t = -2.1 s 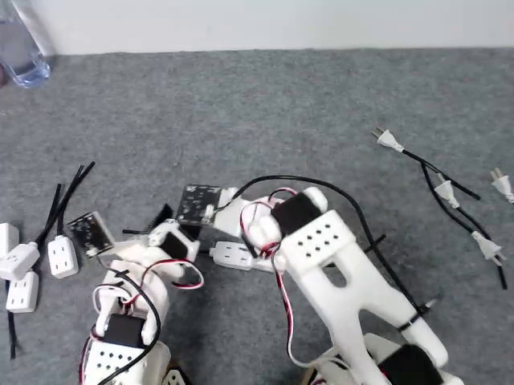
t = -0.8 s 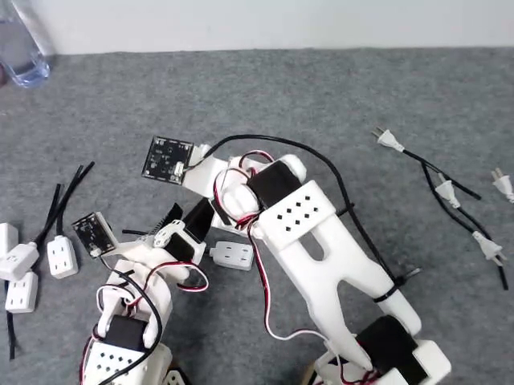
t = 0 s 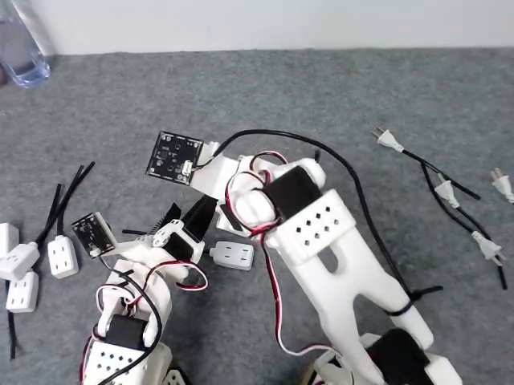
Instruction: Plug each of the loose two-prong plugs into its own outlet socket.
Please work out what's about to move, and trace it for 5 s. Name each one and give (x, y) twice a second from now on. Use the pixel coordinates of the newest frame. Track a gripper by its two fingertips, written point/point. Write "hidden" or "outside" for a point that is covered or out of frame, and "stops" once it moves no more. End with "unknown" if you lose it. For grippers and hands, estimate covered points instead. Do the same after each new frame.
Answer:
left gripper: (174, 203)/(214, 192) (174, 203)/(214, 192) (174, 203)/(214, 192) (174, 204)/(214, 192) (178, 208)/(217, 194) (160, 207)/(199, 189) (107, 221)/(146, 194) (73, 237)/(114, 205) (67, 240)/(111, 209) stops
right gripper: (240, 228)/(251, 213) (241, 228)/(251, 213) (241, 228)/(251, 213) (241, 228)/(251, 213) (243, 227)/(254, 213) (246, 228)/(256, 214) (247, 238)/(254, 223) (243, 250)/(246, 235) (240, 254)/(241, 239) stops

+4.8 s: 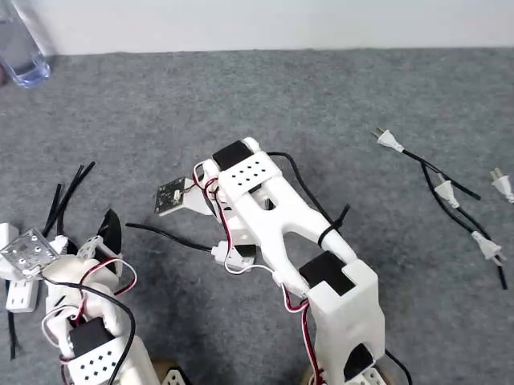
white outlet socket with black cord: (226, 254) (225, 254) (225, 254) (225, 254) (225, 254) (225, 254) (225, 254) (240, 255) (275, 165) (284, 136) (277, 130)
left gripper: (67, 240)/(111, 209) (67, 240)/(111, 209) (67, 240)/(111, 209) (47, 247)/(87, 211) (24, 255)/(58, 214) (21, 255)/(46, 217) (20, 255)/(46, 215) (21, 254)/(53, 213) (22, 253)/(58, 210) stops
right gripper: (239, 257)/(239, 242) (238, 257)/(239, 242) (238, 258)/(239, 243) (237, 260)/(238, 245) (236, 263)/(237, 246) (236, 264)/(239, 247) (236, 263)/(240, 246) (252, 264)/(255, 247) (281, 182)/(294, 170) (284, 154)/(299, 146) (279, 146)/(297, 136)

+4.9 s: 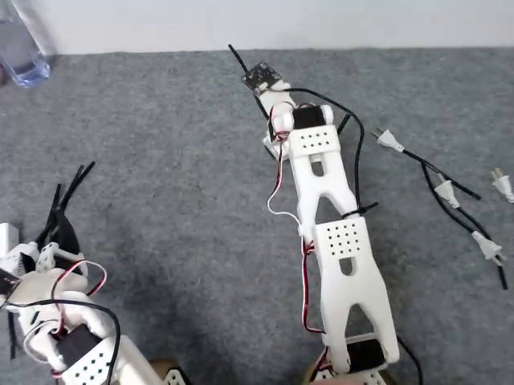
white outlet socket with black cord: (277, 130) hidden (296, 133) stops
left gripper: (22, 253)/(58, 210) (22, 253)/(58, 210) (22, 253)/(58, 210) (34, 245)/(69, 206) (41, 242)/(75, 203) (42, 242)/(76, 202) (43, 244)/(79, 205) (43, 245)/(80, 206) (31, 261)/(66, 226) (36, 271)/(75, 249) (44, 266)/(95, 250)
right gripper: (279, 147)/(294, 138) (282, 143)/(308, 130) (293, 120)/(329, 98) (303, 59)/(385, 23) (351, 29)/(466, 9) (368, 119)/(453, 87) (345, 205)/(395, 180) (331, 250)/(368, 229) (329, 265)/(362, 242) stops

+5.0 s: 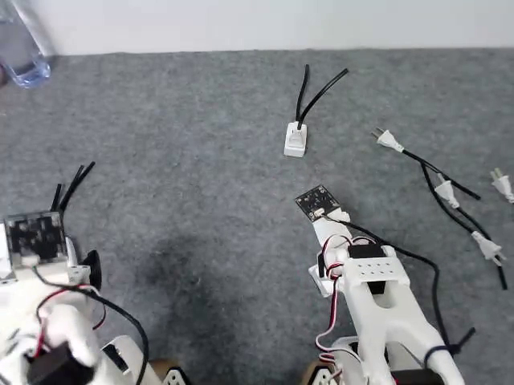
white outlet socket with black cord: (62, 250) (62, 250) (62, 250) (56, 252) (87, 231) (132, 216) (202, 239) (252, 245) (270, 251) (280, 257) (280, 257)
left gripper: (44, 266)/(95, 250) (39, 253)/(97, 246) (39, 253)/(88, 249) (40, 256)/(72, 258) (74, 234)/(102, 241) (126, 213)/(148, 230) (200, 231)/(215, 253) (249, 238)/(256, 263) (264, 244)/(270, 276) (271, 249)/(278, 289) (273, 218)/(289, 255)
right gripper: (328, 268)/(361, 246) (328, 268)/(361, 246) (328, 268)/(361, 246) (328, 268)/(361, 246) (328, 268)/(361, 246) (333, 265)/(368, 246) (352, 259)/(389, 246) (367, 256)/(405, 248) stops

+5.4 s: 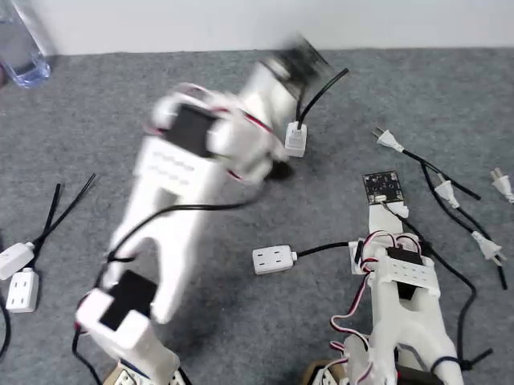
white two-prong plug with black cord: (403, 150) (403, 150) (403, 150) (403, 150) (403, 150) (403, 150) (403, 150) (403, 150) (408, 146) (411, 142) (413, 141)
left gripper: (255, 147)/(291, 172) (188, 178)/(229, 192) (122, 210)/(167, 211) (85, 231)/(131, 225) (91, 237)/(136, 232) (96, 244)/(141, 240) stops
right gripper: (369, 255)/(408, 248) (369, 254)/(408, 248) (369, 254)/(408, 248) (383, 249)/(424, 245) (420, 238)/(465, 236) (456, 226)/(506, 228) outside outside outside (488, 194)/(512, 179) (493, 196)/(512, 183)

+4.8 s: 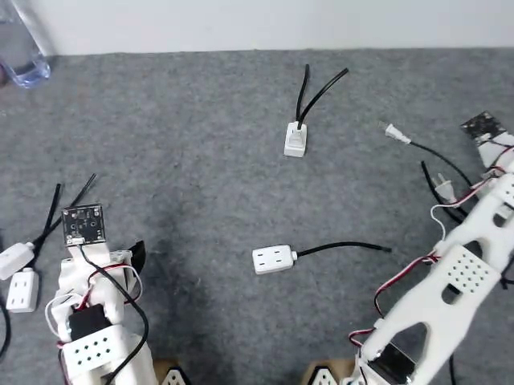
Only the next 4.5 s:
white two-prong plug with black cord: hidden hidden hidden hidden hidden (375, 274) (361, 283) (359, 279) (359, 271) (360, 265)
right gripper: (490, 195)/(512, 181) (498, 197)/(512, 186) outside outside outside (361, 284)/(361, 267) (345, 295)/(344, 278) (342, 290)/(341, 273) (342, 281)/(341, 264) (342, 274)/(341, 257)

